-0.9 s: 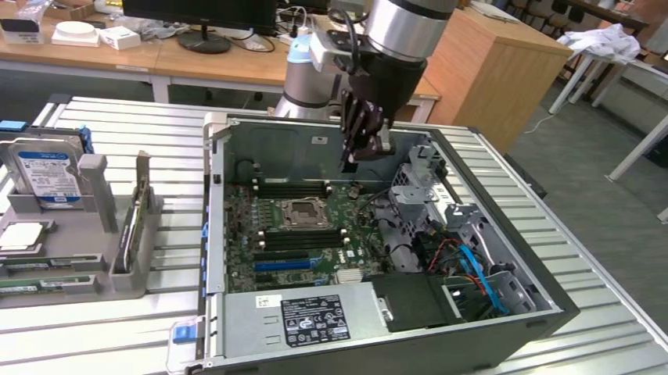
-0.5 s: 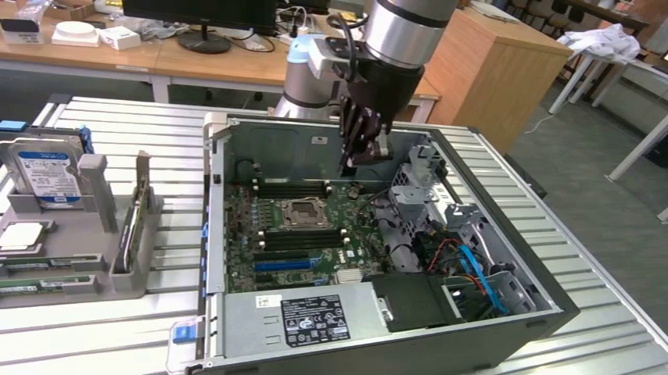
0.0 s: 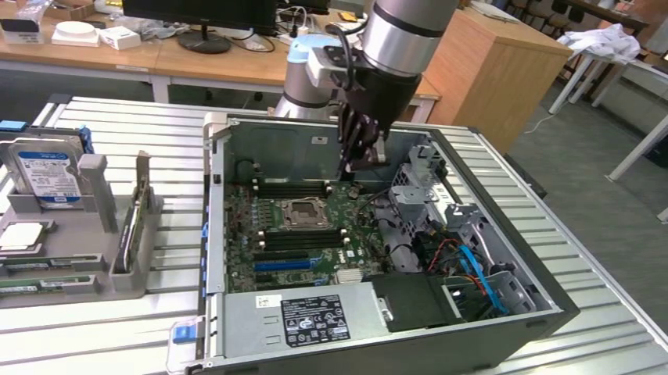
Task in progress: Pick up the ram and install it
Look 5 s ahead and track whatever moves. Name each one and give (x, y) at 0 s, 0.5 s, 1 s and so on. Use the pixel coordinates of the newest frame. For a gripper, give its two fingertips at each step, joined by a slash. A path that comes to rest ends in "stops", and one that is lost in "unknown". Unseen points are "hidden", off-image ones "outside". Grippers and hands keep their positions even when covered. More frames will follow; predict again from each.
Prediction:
gripper: (343, 179)/(343, 179) (342, 184)/(342, 184) (340, 188)/(340, 188) (339, 193)/(339, 193) (337, 197)/(337, 197) (336, 202)/(336, 202) (335, 206)/(335, 206) (334, 210)/(334, 210) (332, 214)/(333, 214) (331, 218)/(331, 218) (330, 222)/(330, 222)

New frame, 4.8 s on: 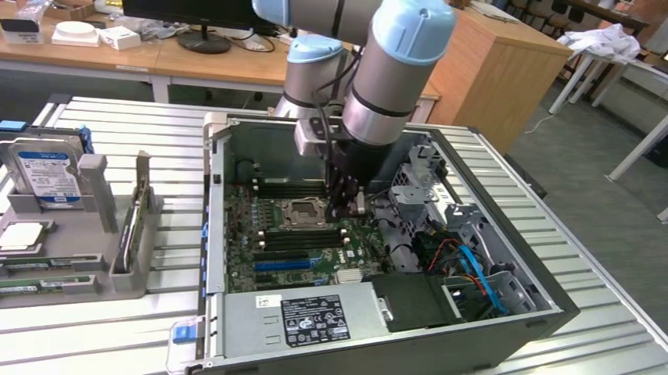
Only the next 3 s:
gripper: (331, 220)/(331, 220) (330, 224)/(330, 224) (328, 228)/(328, 228) (327, 232)/(327, 232) (326, 235)/(326, 235) stops

